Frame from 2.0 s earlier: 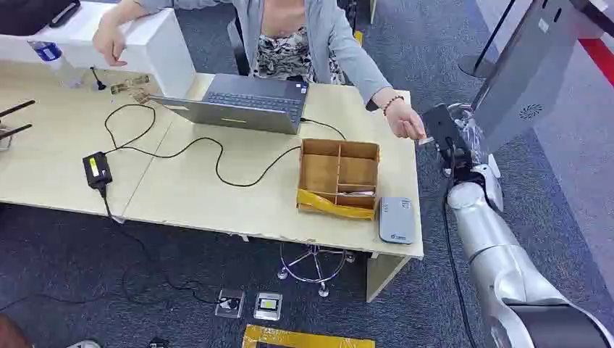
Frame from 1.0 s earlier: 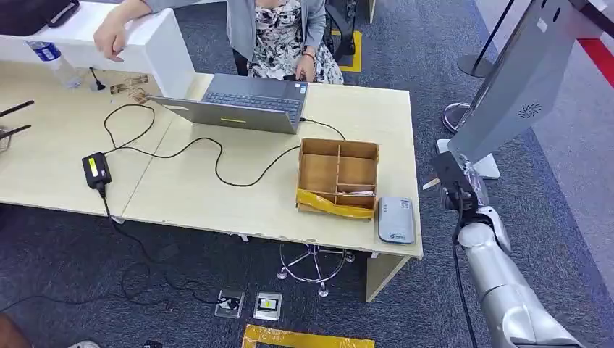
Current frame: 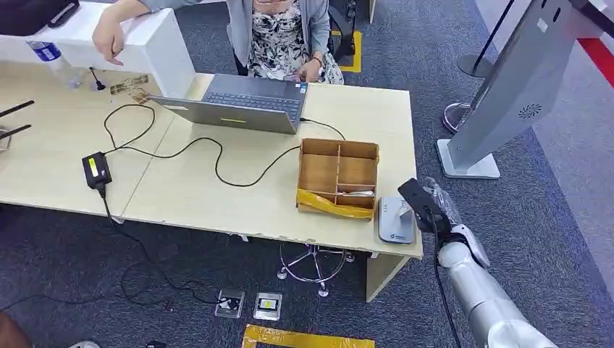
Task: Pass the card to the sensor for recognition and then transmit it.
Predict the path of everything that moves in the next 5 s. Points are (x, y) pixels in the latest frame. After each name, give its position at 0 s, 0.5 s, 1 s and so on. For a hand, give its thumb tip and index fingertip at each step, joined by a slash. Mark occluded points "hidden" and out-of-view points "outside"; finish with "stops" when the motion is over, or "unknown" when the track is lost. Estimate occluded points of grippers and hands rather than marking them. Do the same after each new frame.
yellow patterned card: (408, 209) (413, 211) (416, 205) (416, 183) (398, 156) (383, 143) (383, 141) (360, 108) (350, 100) stops
robot hand: (414, 210)/(419, 203) (420, 212)/(424, 206) (423, 205)/(427, 199) (422, 183)/(426, 176) (404, 155)/(409, 148) (390, 142)/(395, 135) (389, 141)/(395, 133) (382, 133)/(402, 119) (389, 140)/(423, 106) (409, 165)/(446, 115) (402, 185)/(438, 126)
human hand on the right: (298, 72)/(297, 80) (297, 74)/(298, 81) (297, 76)/(299, 82) (296, 76)/(299, 82) (296, 75)/(298, 81) (326, 84)/(330, 97) (370, 124)/(367, 133) (355, 107)/(356, 113) (338, 82)/(346, 88) (319, 69)/(327, 76) (295, 75)/(299, 82)

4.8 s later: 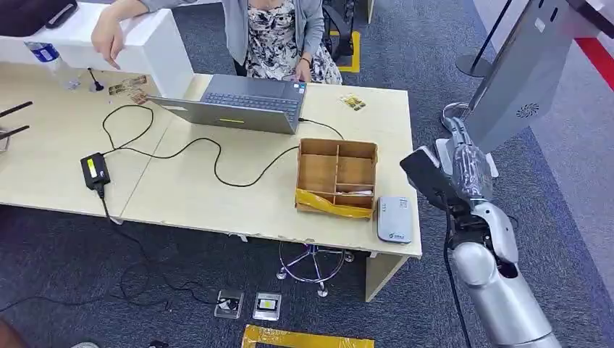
robot hand: (411, 179)/(448, 118) (390, 194)/(422, 137) (379, 204)/(403, 147) (370, 213)/(384, 155) (359, 213)/(369, 156) (345, 200)/(357, 146) (342, 204)/(350, 152) (348, 209)/(356, 158) (352, 212)/(361, 163) (355, 206)/(361, 179) (355, 201)/(359, 188)
human hand on the left: (113, 58)/(120, 69) (113, 58)/(118, 68) (114, 58)/(120, 67) (115, 58)/(124, 66) (116, 57)/(126, 65) (116, 57)/(127, 63) stops

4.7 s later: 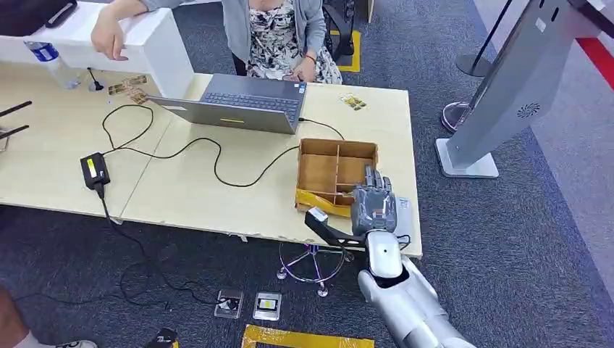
tan patterned card: (355, 193) (353, 195) (351, 196) (348, 198) (355, 172) (355, 119) (346, 105) (339, 106) (335, 113) (332, 104) (331, 97)
robot hand: (356, 201)/(360, 187) (354, 201)/(358, 188) (352, 202)/(357, 189) (350, 203)/(353, 189) (358, 177)/(361, 159) (359, 124)/(362, 103) (351, 110)/(353, 89) (343, 111)/(345, 90) (338, 115)/(340, 95) (327, 114)/(338, 84) (378, 122)/(396, 90)
human hand on the right: (294, 74)/(298, 81) (297, 60)/(299, 66) (301, 45)/(300, 51) (331, 78)/(339, 83) (339, 93)/(349, 96) (337, 95)/(348, 98) (331, 83)/(341, 89) (327, 81)/(337, 89) (330, 99)/(337, 104) (331, 98)/(338, 102) (324, 89)/(331, 93)

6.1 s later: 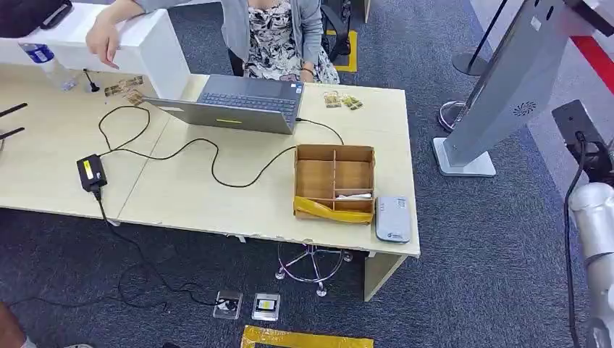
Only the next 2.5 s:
human hand on the left: (110, 59)/(118, 68) (111, 59)/(118, 68) (112, 59)/(119, 68) (113, 59)/(119, 68) (116, 55)/(118, 66) (126, 46)/(123, 63)

